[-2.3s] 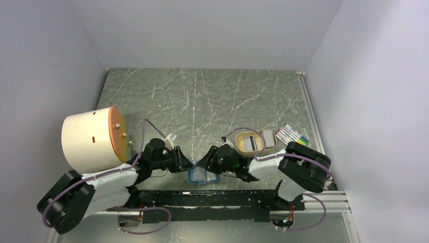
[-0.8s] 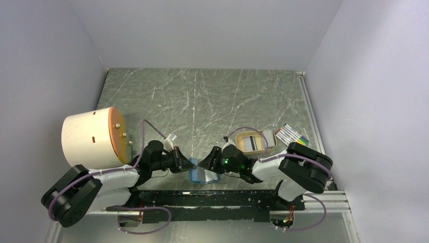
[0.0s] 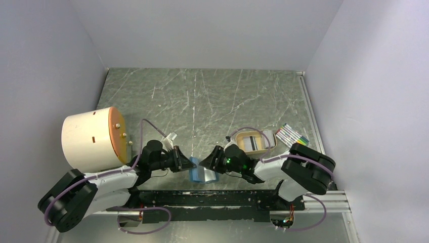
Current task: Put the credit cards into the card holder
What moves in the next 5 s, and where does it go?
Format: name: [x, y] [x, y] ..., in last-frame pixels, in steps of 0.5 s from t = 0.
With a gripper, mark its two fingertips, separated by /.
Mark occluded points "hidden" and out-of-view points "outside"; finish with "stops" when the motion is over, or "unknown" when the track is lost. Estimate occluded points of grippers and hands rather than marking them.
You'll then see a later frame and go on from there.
robot's right gripper: [200, 163]/[206, 166] [200, 162]/[209, 164] [201, 162]/[209, 164] [196, 166]/[206, 167] [197, 166]/[206, 167] [206, 158]/[218, 159] [238, 133]/[251, 135] [258, 135]/[272, 137] [259, 137]/[274, 138] stops

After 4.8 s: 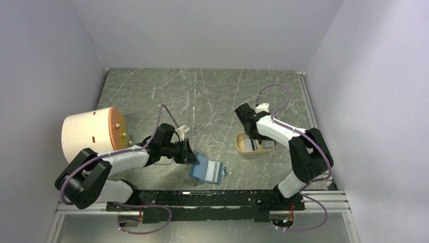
silver credit card: [269, 139] [269, 139] [269, 139] [269, 139] [269, 140] [267, 140] [231, 146] [212, 158] [211, 162] stops
robot's right gripper: [261, 136]/[275, 137] [263, 136]/[275, 137] [265, 133]/[273, 134] [266, 133]/[270, 133] [265, 133]/[265, 133] [261, 131]/[261, 131] [236, 135]/[236, 135] [214, 153]/[214, 153] [214, 157]/[214, 157] stops

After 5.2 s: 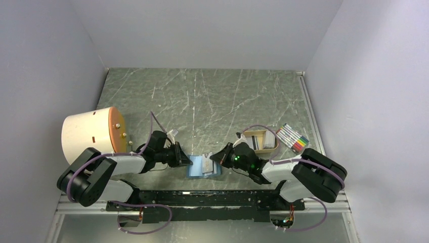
silver credit card: [207, 164] [207, 165] [206, 166] [206, 166] [204, 166] [199, 166] [196, 166] [196, 166] [194, 165] [194, 165] [196, 161]
robot's right gripper: [211, 157]/[211, 157] [211, 160]/[211, 160] [209, 161]/[210, 162] [206, 161]/[210, 162] [204, 163]/[209, 164] [198, 164]/[203, 165] [196, 165]/[201, 166] [197, 165]/[202, 166] [194, 161]/[199, 163] [194, 160]/[198, 161] [197, 155]/[204, 156]

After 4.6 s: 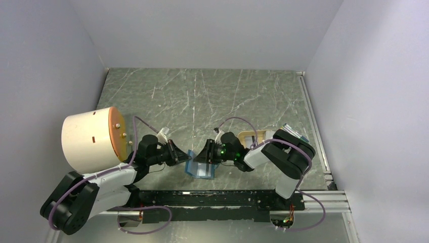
blue card holder: [200, 166] [202, 160] [204, 163] [204, 165] [205, 165] [206, 165] [208, 165] stops
silver credit card: [194, 164] [196, 159] [199, 162] [199, 164] [200, 164] [202, 165] [203, 166] hidden hidden hidden hidden
robot's right gripper: [194, 160]/[198, 161] [200, 154]/[206, 155] [197, 158]/[204, 160] [196, 159]/[202, 161] [195, 160]/[201, 162] [195, 161]/[201, 163] [201, 158]/[208, 161] [199, 158]/[207, 160] [200, 158]/[209, 159] [209, 149]/[221, 149] [245, 127]/[263, 131]

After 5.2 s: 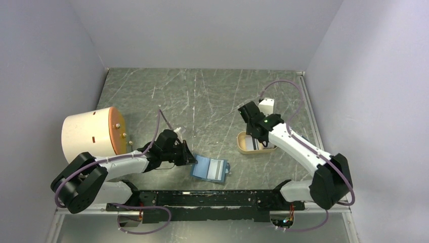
silver credit card: [269, 139] [269, 139] [269, 139] [269, 139] [269, 139] [270, 139] [269, 140] [267, 140] [251, 140] [232, 148] [217, 163]
robot's right gripper: [256, 130]/[274, 133] [264, 133]/[278, 135] [263, 138]/[277, 138] [266, 135]/[277, 136] [263, 138]/[277, 138] [267, 137]/[274, 137] [270, 135]/[272, 135] [265, 132]/[265, 132] [256, 127]/[256, 127] [230, 148]/[230, 148] [217, 157]/[217, 157]

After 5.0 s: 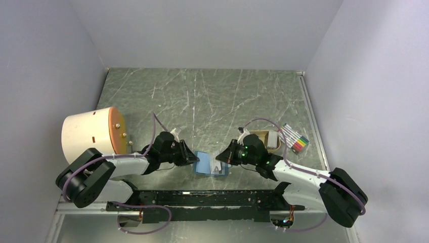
robot's right gripper: [217, 158]/[217, 158] [219, 159]/[219, 159] [218, 160]/[218, 160] [216, 160]/[216, 160] [214, 160]/[214, 160] [215, 162]/[216, 162] [213, 164]/[213, 165] [211, 164]/[212, 165] [212, 163]/[216, 165] [212, 163]/[218, 165] [205, 165]/[211, 166]

